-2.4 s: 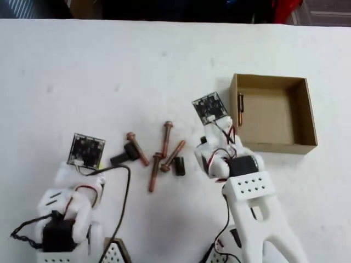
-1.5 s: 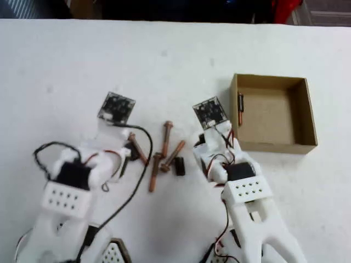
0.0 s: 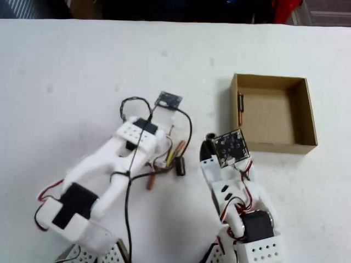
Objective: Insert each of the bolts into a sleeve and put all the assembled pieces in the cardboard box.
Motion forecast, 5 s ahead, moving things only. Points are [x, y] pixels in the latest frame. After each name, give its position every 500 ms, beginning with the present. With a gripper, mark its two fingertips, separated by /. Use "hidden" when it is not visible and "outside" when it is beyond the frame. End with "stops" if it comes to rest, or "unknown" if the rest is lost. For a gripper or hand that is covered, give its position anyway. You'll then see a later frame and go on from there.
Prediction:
copper bolt: [154, 172] [154, 172] [154, 172] [154, 170] [146, 168] [137, 163] [122, 150] [123, 136] [148, 119] [164, 109] [163, 113]
black sleeve: [211, 139] [211, 139] [211, 139] [211, 139] [204, 143] [195, 147] [175, 150] [163, 150] [163, 144] [163, 140] [163, 140]
left gripper: [154, 160]/[167, 165] [154, 161]/[168, 165] [154, 161]/[168, 165] [154, 163]/[162, 166] [146, 158]/[154, 162] [136, 153]/[144, 156] [119, 143]/[127, 145] [119, 130]/[128, 131] [143, 112]/[155, 115] [158, 102]/[172, 106] [157, 105]/[171, 109]
right gripper: [205, 141]/[216, 138] [205, 141]/[216, 138] [205, 141]/[216, 138] [205, 141]/[216, 138] [198, 146]/[209, 142] [189, 150]/[200, 145] [169, 152]/[180, 146] [157, 151]/[168, 144] [157, 146]/[169, 138] [157, 142]/[170, 135] [157, 142]/[170, 135]

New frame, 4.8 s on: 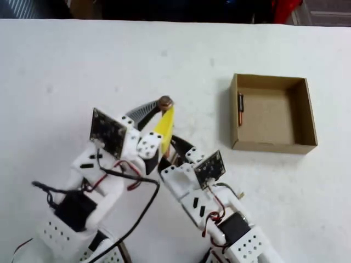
copper bolt: [165, 110] [160, 118] [161, 120] [162, 123] [162, 125] [162, 129] [162, 130] [162, 131] [163, 132] [164, 134] [178, 133]
black sleeve: [163, 140] [163, 140] [163, 140] [163, 139] [163, 139] [163, 139] [163, 139] [163, 139] [163, 139] [164, 139] [178, 136]
left gripper: [159, 102]/[173, 106] [154, 111]/[168, 114] [155, 113]/[169, 117] [156, 116]/[170, 120] [157, 119]/[171, 123] [157, 123]/[171, 127] [157, 123]/[171, 128] [157, 123]/[181, 133] [150, 116]/[180, 128] [138, 105]/[167, 115] [103, 105]/[106, 105]
right gripper: [157, 142]/[170, 135] [157, 142]/[169, 135] [157, 142]/[169, 134] [157, 141]/[169, 134] [157, 140]/[169, 133] [156, 139]/[169, 132] [156, 139]/[169, 132] [156, 139]/[169, 132] [156, 140]/[170, 132] [157, 140]/[171, 133] [171, 133]/[185, 128]

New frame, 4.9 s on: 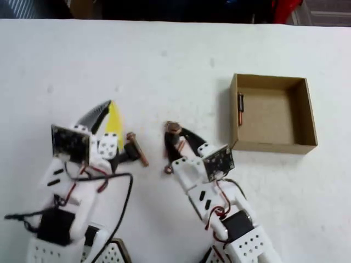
copper bolt: [173, 133] [192, 131] [220, 118] [245, 99] [257, 99] [252, 105] [248, 111] [248, 113] [248, 115] hidden [248, 115]
black sleeve: [173, 136] [192, 134] [219, 121] [242, 102] hidden hidden hidden hidden [248, 110] hidden [248, 110]
left gripper: [110, 100]/[112, 101] [86, 116]/[89, 117] [80, 132]/[83, 133] [91, 153]/[95, 154] [94, 163]/[99, 164] stops
right gripper: [166, 134]/[180, 129] [185, 131]/[199, 128] [211, 118]/[226, 116] [237, 98]/[251, 98] [252, 95]/[263, 95] [247, 100]/[257, 100] [243, 105]/[255, 105] [243, 106]/[257, 105] [245, 104]/[259, 104] [218, 113]/[232, 111] [199, 134]/[212, 130]

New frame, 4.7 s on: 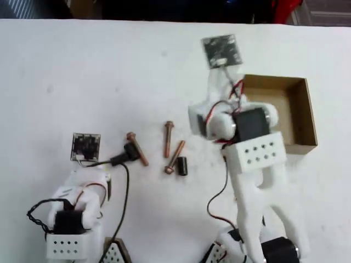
black sleeve: [183, 166] [183, 166] hidden hidden hidden hidden [187, 159] [191, 146] [198, 136] [211, 137] [212, 137]
left gripper: [95, 165]/[100, 166] [95, 165]/[100, 166] [95, 165]/[100, 166] [95, 165]/[100, 166] [95, 165]/[100, 166] [95, 165]/[100, 166] [96, 166]/[100, 166] [96, 166]/[100, 166] [96, 166]/[101, 166] [97, 166]/[102, 166] [108, 168]/[112, 169]
right gripper: [205, 118]/[218, 115] [193, 147]/[206, 143] [184, 156]/[196, 151] [178, 161]/[191, 156] [177, 164]/[190, 158] [178, 164]/[190, 160] [181, 159]/[191, 156] [186, 147]/[197, 143] [193, 138]/[204, 134] [203, 139]/[218, 137] [204, 138]/[218, 136]

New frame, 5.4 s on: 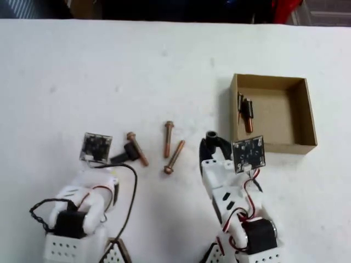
copper bolt: [168, 139] [168, 139] [168, 139] [168, 139] [168, 139] [168, 139] [168, 139] [167, 140] [165, 142] [162, 144] [143, 150]
black sleeve: [211, 139] [213, 142] [223, 141] [237, 144] [236, 144] [236, 145] [236, 146] [236, 146] [236, 146] [236, 146] [219, 145]
left gripper: [108, 167]/[112, 168] [102, 158]/[106, 159] [133, 150]/[138, 152] [152, 130]/[156, 132] [169, 125]/[177, 128] [166, 130]/[185, 136] [164, 129]/[184, 135] [162, 130]/[179, 135] [162, 132]/[174, 136] [161, 134]/[168, 137] [141, 141]/[149, 143]
right gripper: [204, 140]/[218, 138] [206, 142]/[220, 141] [216, 141]/[230, 141] [229, 142]/[243, 144] [229, 142]/[243, 144] [228, 143]/[243, 145] [228, 144]/[242, 146] [228, 144]/[242, 146] [228, 144]/[242, 146] [228, 144]/[242, 146] [211, 144]/[225, 144]

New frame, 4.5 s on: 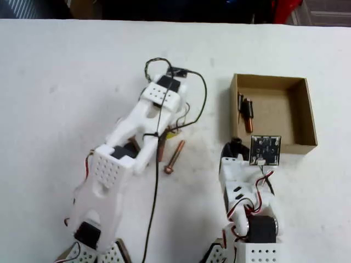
copper bolt: [162, 144] [143, 150] [124, 157] [104, 164] hidden hidden [96, 133] [104, 112] [123, 111] [142, 111] [153, 111]
black sleeve: [236, 146] [219, 145] [202, 144] [185, 144] [176, 143] [169, 142] [167, 140] [162, 140] [161, 141] stops
left gripper: [161, 134]/[168, 137] [141, 141]/[149, 143] [122, 147]/[130, 149] [102, 154]/[111, 156] [95, 157]/[104, 159] [89, 154]/[99, 156] [90, 127]/[101, 129] [97, 107]/[111, 109] [116, 107]/[130, 109] [135, 107]/[149, 109] [146, 107]/[161, 110]
right gripper: [228, 144]/[242, 146] [211, 144]/[225, 144] [195, 144]/[208, 142] [178, 144]/[191, 140] [169, 144]/[182, 139] [161, 143]/[175, 138] [159, 141]/[173, 137] [154, 141]/[168, 135] [154, 142]/[167, 136] stops

